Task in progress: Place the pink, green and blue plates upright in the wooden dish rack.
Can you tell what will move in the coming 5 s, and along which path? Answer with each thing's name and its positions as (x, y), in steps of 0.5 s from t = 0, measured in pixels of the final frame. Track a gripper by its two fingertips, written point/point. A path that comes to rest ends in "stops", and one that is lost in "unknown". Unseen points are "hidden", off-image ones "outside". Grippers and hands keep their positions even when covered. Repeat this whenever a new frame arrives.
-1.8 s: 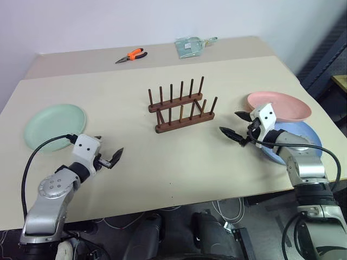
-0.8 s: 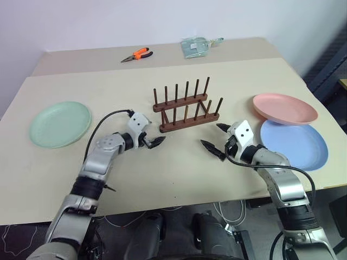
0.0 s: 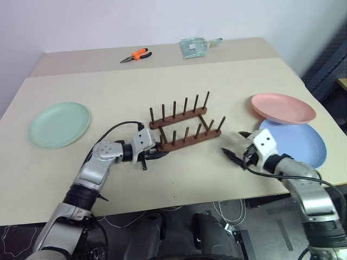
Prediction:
wooden dish rack: (187, 125) (181, 132) (183, 124) (186, 117) (189, 112) stops
pink plate: (282, 108) (282, 108) (282, 108) (282, 108) (284, 110) (286, 102) (244, 65) (227, 62) (224, 68) (223, 76) (222, 85)
left gripper: (162, 144)/(169, 152) (149, 142)/(156, 163) (152, 141)/(158, 155) (155, 140)/(161, 147) (166, 146)/(170, 150) (173, 150)/(177, 155) (170, 147)/(174, 152) (168, 146)/(173, 150) (159, 145)/(164, 149) (111, 142)/(116, 148) (64, 139)/(68, 147)
right gripper: (221, 148)/(238, 132) (224, 154)/(237, 141) (224, 147)/(238, 132) (223, 140)/(239, 123) (243, 129)/(258, 108) (267, 122)/(271, 114) (236, 84)/(245, 82) (223, 72)/(235, 71) (218, 76)/(232, 73) (204, 99)/(216, 86) (190, 122)/(201, 99)

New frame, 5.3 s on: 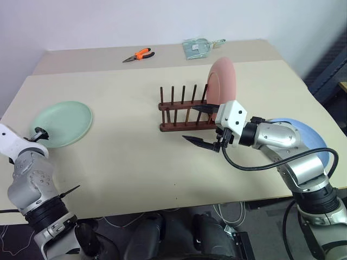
pink plate: (222, 89) (219, 89) (217, 88) (214, 88) (214, 88) (215, 88) (214, 88) (215, 88) stops
green plate: (61, 125) (78, 109) (137, 57) (170, 53) (174, 42) (184, 47) (195, 68) (193, 79) (192, 86) (192, 91) (191, 91)
blue plate: (295, 145) (292, 144) (290, 143) (288, 142) (288, 142) (289, 143) (287, 141) (289, 142) (290, 142) (294, 142) (249, 84)
left gripper: (36, 138)/(40, 146) (58, 125)/(59, 129) (107, 61)/(108, 65) (124, 53)/(117, 53) (66, 36)/(46, 39) (104, 93)/(94, 95) (139, 138)/(150, 145) (149, 140)/(159, 149) (159, 142)/(169, 152) (168, 143)/(176, 154) (149, 135)/(159, 145)
right gripper: (182, 136)/(191, 107) (179, 135)/(189, 106) (175, 120)/(181, 92) (178, 92)/(179, 80) (175, 82)/(180, 77) (179, 77)/(192, 76) (188, 84)/(200, 84) (203, 104)/(218, 101) (224, 125)/(242, 119) (249, 142)/(262, 138) (224, 78)/(236, 75)

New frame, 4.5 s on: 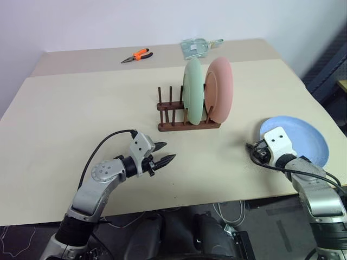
pink plate: (217, 89) (217, 89) (216, 89) (215, 89) (213, 89) (217, 89) (225, 88) (227, 89) (228, 87) (228, 86) (227, 89)
green plate: (192, 91) (191, 91) (190, 91) (189, 91) (189, 92) (197, 93) (199, 94) (201, 94) (200, 92) (200, 91) (191, 91)
blue plate: (294, 142) (249, 84) (203, 25) (165, 46) (158, 73) (157, 89) (160, 94) stops
left gripper: (168, 143)/(176, 154) (149, 135)/(159, 145) (131, 127)/(143, 135) (123, 129)/(136, 136) (124, 131)/(137, 139) (131, 133)/(143, 140) (137, 135)/(148, 143) (148, 138)/(159, 147) (156, 140)/(167, 149) (165, 141)/(175, 152) (165, 142)/(175, 153)
right gripper: (249, 142)/(262, 138) (224, 78)/(236, 75) (198, 13)/(210, 13) (163, 21)/(168, 20) (151, 49)/(154, 46) (143, 51)/(149, 48) (156, 64)/(174, 57) (217, 92)/(219, 89) (216, 99)/(219, 95) (215, 105)/(218, 101) (226, 78)/(228, 75)

